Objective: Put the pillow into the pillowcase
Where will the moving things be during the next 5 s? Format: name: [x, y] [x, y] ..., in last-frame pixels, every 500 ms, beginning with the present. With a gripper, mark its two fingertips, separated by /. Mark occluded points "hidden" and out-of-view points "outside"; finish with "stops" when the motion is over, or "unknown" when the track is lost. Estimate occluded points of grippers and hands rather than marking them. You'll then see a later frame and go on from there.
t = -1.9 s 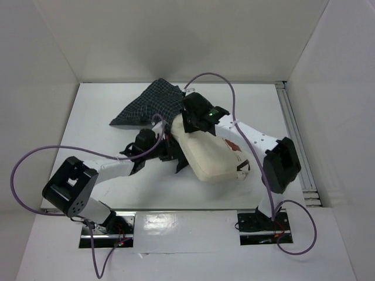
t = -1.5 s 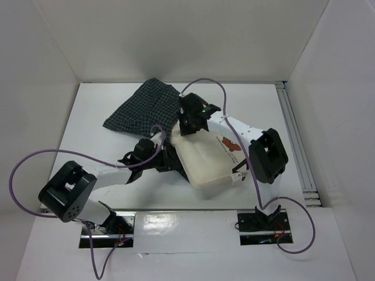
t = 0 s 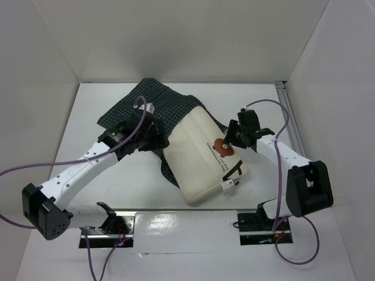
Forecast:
cream pillow with bear print: [203, 155] [182, 163] [168, 169] [168, 166] [164, 163] [164, 164] [160, 163] [156, 151] [155, 155] [162, 161] [168, 165]
dark checked pillowcase: [159, 122] [150, 119] [144, 117] [144, 117] [144, 117] [144, 117] [150, 117] [154, 116] [171, 123] [175, 125] [177, 127]
robot's left gripper: [154, 145]/[169, 142] [169, 143]/[187, 143] [176, 143]/[195, 145] [180, 145]/[180, 145] [175, 139]/[175, 139] [175, 139]/[175, 139] [171, 143]/[171, 143] [165, 127]/[165, 127] [178, 151]/[178, 151] [170, 127]/[170, 127] [186, 147]/[186, 147]
robot's right gripper: [224, 141]/[233, 144] [197, 141]/[210, 141] [214, 134]/[227, 137] [210, 137]/[224, 140] [191, 132]/[206, 131] [191, 125]/[191, 125] [188, 135]/[188, 135] [180, 133]/[180, 133] [197, 168]/[197, 168] [186, 149]/[186, 149] [202, 171]/[202, 171]

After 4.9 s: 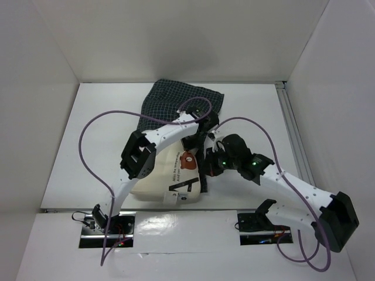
cream pillow with bear print: [168, 165] [168, 165] [176, 162] [197, 155] [197, 155] [195, 153] [194, 152] [196, 153] [192, 161] [185, 159] [181, 131]
dark checked pillowcase: [177, 126] [176, 127] [175, 125] [175, 122] [176, 122] [178, 124] [179, 125] [179, 125] [171, 127] [162, 128] [143, 127]
robot's left gripper: [185, 149]/[185, 149] [179, 143]/[193, 140] [131, 138]/[149, 131] [136, 164]/[152, 157] [139, 177]/[154, 168] [149, 174]/[163, 166] [148, 164]/[163, 158] [157, 159]/[157, 159] [155, 169]/[155, 169] [157, 171]/[157, 171] [166, 175]/[166, 175]
robot's right gripper: [199, 171]/[199, 171] [203, 174]/[212, 171] [192, 171]/[194, 170] [213, 141]/[232, 140] [173, 161]/[185, 152] [181, 141]/[181, 141] [181, 143]/[181, 143] [182, 143]/[182, 143] [165, 159]/[181, 149] [164, 150]/[164, 150] [157, 130]/[157, 130]

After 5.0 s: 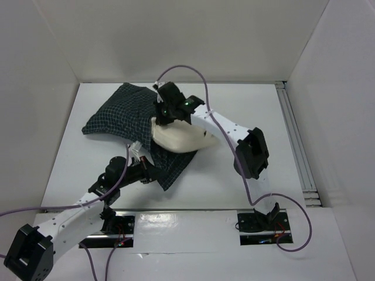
cream pillow with bear print: [180, 131] [181, 138] [178, 143] [169, 149] [149, 155] [143, 156] [144, 153] [149, 149] [166, 147] [177, 149] [181, 150]
dark checked pillowcase: [142, 126] [144, 127] [149, 128] [151, 129] [145, 131] [143, 130] [143, 128] [153, 124] [180, 127] [191, 132] [195, 134]
robot's left gripper: [167, 173]/[167, 173] [166, 174]/[166, 174] [142, 171]/[155, 166] [143, 164]/[158, 159] [150, 159]/[170, 157] [161, 159]/[167, 160] [161, 144]/[161, 144] [160, 139]/[160, 139] [180, 151]/[180, 151] [196, 148]/[196, 148] [181, 134]/[201, 132]
robot's right gripper: [158, 122]/[158, 122] [159, 128]/[159, 128] [171, 137]/[185, 133] [205, 147]/[211, 148] [191, 147]/[205, 146] [192, 152]/[207, 152] [174, 151]/[188, 148] [176, 139]/[176, 139] [193, 174]/[193, 174] [205, 177]/[205, 177] [201, 175]/[218, 171]

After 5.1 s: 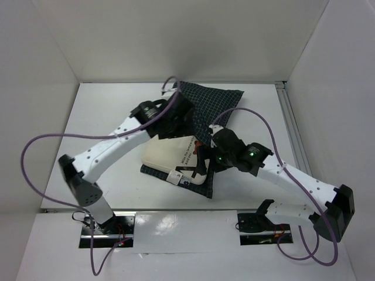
cream pillow with bear print: [180, 150] [180, 150] [205, 149] [210, 152] [212, 151] [210, 152] [209, 161] [204, 150] [193, 131] [181, 124] [172, 135]
dark checked pillowcase: [196, 135] [196, 135] [207, 139] [210, 143] [211, 144] [211, 145] [206, 148] [199, 143] [182, 135] [160, 128] [152, 136]
robot's left gripper: [171, 134]/[190, 131] [119, 149]/[140, 140] [126, 161]/[146, 153] [162, 171]/[178, 168] [171, 173]/[185, 171] [184, 169]/[184, 169] [174, 175]/[174, 175] [171, 176]/[171, 176] [172, 169]/[172, 169] [169, 170]/[169, 170] [158, 173]/[165, 172]
robot's right gripper: [196, 170]/[214, 166] [159, 159]/[177, 152] [200, 156]/[200, 156] [206, 157]/[206, 157] [206, 152]/[206, 152] [205, 153]/[205, 153] [198, 169]/[217, 164] [184, 167]/[190, 166] [181, 119]/[181, 119] [172, 128]/[172, 128] [168, 149]/[172, 148]

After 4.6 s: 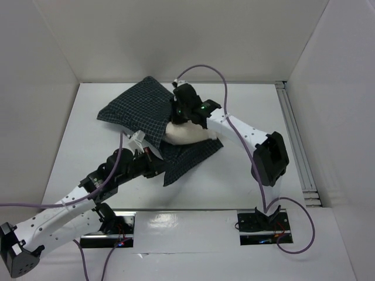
cream pillow with bear print: [180, 124] [171, 137] [174, 138] [174, 138] [174, 138] [174, 138] [176, 135] [183, 142] [183, 155] [176, 154] [175, 154]
dark checked pillowcase: [158, 128] [151, 138] [153, 139] [153, 139] [153, 139] [154, 138] [165, 135] [170, 139] [167, 156] [156, 156] [156, 156]
robot's left gripper: [172, 166]/[172, 166] [156, 169]/[166, 167] [170, 139]/[185, 140] [171, 133]/[185, 135] [170, 131]/[170, 131] [178, 132]/[178, 132] [194, 124]/[194, 124] [199, 135]/[199, 135] [192, 146]/[192, 146] [180, 140]/[188, 140] [175, 123]/[184, 122]
robot's right gripper: [171, 119]/[171, 119] [165, 150]/[176, 147] [206, 142]/[219, 144] [202, 143]/[215, 147] [200, 144]/[214, 148] [192, 150]/[194, 151] [186, 146]/[186, 146] [198, 155]/[198, 155] [205, 159]/[205, 159] [200, 152]/[212, 152] [203, 136]/[215, 138]

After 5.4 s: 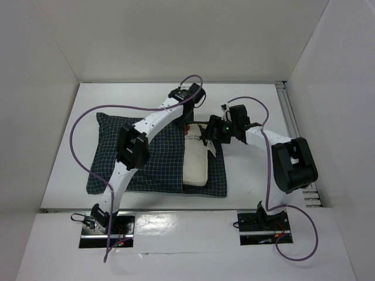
cream pillow with bear print: [175, 154] [175, 153] [171, 148] [163, 138] [161, 136] [158, 132] [158, 121] [166, 120] [167, 115] [163, 118] [160, 120]
dark checked pillowcase: [156, 156] [155, 155] [153, 150] [145, 135] [142, 132] [138, 129] [142, 127] [153, 129] [159, 127] [158, 128] [156, 129]
robot's left gripper: [177, 124]/[186, 124] [181, 123]/[181, 123] [191, 117]/[191, 117] [192, 116]/[193, 116] [182, 132]/[200, 138] [169, 142]/[184, 151] [172, 129]/[172, 129] [181, 126]/[181, 126] [182, 115]/[182, 115] [180, 116]/[180, 116] [174, 130]/[174, 130]
robot's right gripper: [201, 137]/[213, 141] [199, 136]/[208, 139] [192, 134]/[192, 134] [187, 137]/[188, 137] [212, 137]/[226, 139] [217, 148]/[232, 151] [216, 146]/[231, 148] [187, 140]/[194, 140] [175, 135]/[187, 136] [178, 120]/[178, 120] [192, 128]/[192, 128]

